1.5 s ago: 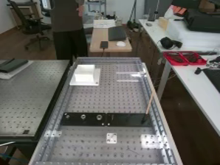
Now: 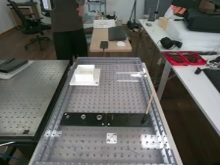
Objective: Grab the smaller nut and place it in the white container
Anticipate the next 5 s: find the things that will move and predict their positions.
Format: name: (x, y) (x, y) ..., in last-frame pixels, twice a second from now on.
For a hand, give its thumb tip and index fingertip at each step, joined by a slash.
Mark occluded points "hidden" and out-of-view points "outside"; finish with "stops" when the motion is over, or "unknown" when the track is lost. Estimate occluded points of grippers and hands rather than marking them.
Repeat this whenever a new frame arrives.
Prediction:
white and grey robot hand: outside outside outside (89, 32)/(116, 30) (74, 55)/(99, 57) (63, 69)/(85, 72) (61, 75)/(81, 77) (60, 78)/(79, 79) (58, 83)/(77, 84) (58, 92)/(75, 92) (59, 100)/(72, 102)
human hand in black glove on the left: outside outside outside outside outside (59, 1)/(63, 4) (60, 2)/(65, 7) (59, 4)/(64, 9) (57, 6)/(63, 12) (55, 11)/(60, 17) (54, 14)/(59, 19)
bare human hand on the right: (77, 9)/(80, 16) outside outside outside (72, 10)/(75, 17) (67, 10)/(70, 17) (65, 9)/(68, 16) (64, 9)/(66, 16) (62, 10)/(64, 16) (60, 10)/(63, 17) (60, 10)/(63, 17)

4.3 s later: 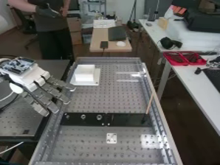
white and grey robot hand: (58, 89)/(75, 89) (58, 97)/(74, 98) (60, 104)/(70, 108) (61, 108)/(68, 110) (64, 110)/(70, 111) (65, 111)/(71, 112) (65, 112)/(71, 113) (66, 113)/(71, 114) (66, 114)/(72, 115) stops
human hand in black glove on the left: (56, 10)/(62, 15) (54, 14)/(59, 19) (54, 14)/(59, 20) (57, 16)/(61, 21) (58, 19)/(63, 23) (59, 20)/(63, 24) (59, 21)/(63, 25) (60, 22)/(63, 27) (60, 23)/(64, 28) stops

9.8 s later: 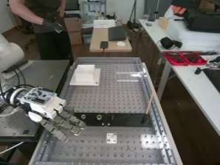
white and grey robot hand: (66, 117)/(71, 117) (67, 116)/(71, 116) (68, 115)/(72, 115) (67, 109)/(72, 109) (69, 86)/(73, 85) (72, 64)/(77, 64) (75, 58)/(80, 57) (81, 60)/(87, 59) (85, 61)/(97, 60) (84, 56)/(100, 55) (83, 50)/(103, 48)
human hand in black glove on the left: (61, 25)/(64, 29) (61, 24)/(64, 27) (62, 22)/(65, 26) (63, 17)/(65, 20) (64, 8)/(67, 10) (65, 4)/(69, 6) (68, 7)/(72, 9) (71, 10)/(77, 13) (73, 12)/(80, 16) outside outside
bare human hand on the right: (58, 10)/(61, 17) (58, 10)/(62, 17) (59, 10)/(62, 17) (60, 10)/(63, 17) (61, 10)/(64, 17) (61, 10)/(64, 16) outside outside outside outside (104, 30)/(113, 29)

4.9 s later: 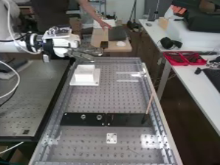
white and grey robot hand: (82, 52)/(102, 50) (86, 43)/(107, 39) (89, 34)/(111, 28) (88, 34)/(110, 29) (89, 37)/(111, 33) (90, 40)/(113, 37) (88, 39)/(112, 35) (87, 35)/(110, 31) stops
bare human hand on the right: (104, 30)/(112, 28) (106, 32)/(115, 31) (109, 34)/(118, 33) (112, 37)/(121, 36) (116, 41)/(125, 41) (115, 40)/(124, 39) (111, 36)/(120, 34) (109, 34)/(118, 33) stops

